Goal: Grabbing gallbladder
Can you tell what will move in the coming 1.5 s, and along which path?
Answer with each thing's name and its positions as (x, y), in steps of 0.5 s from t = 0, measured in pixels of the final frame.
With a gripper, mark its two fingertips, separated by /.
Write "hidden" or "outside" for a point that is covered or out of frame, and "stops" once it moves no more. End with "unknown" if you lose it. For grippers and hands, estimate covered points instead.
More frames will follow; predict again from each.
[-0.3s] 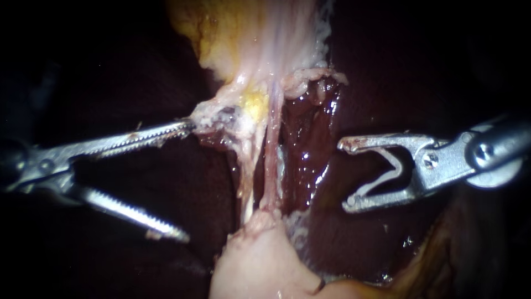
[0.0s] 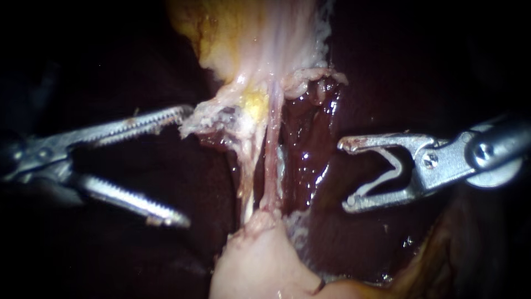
yellow-pink gallbladder: (254, 55) (254, 55) (253, 53) (239, 45)
left gripper: (190, 110)/(189, 223) (217, 87)/(225, 150) (228, 99)/(232, 115) (195, 80)/(198, 86)

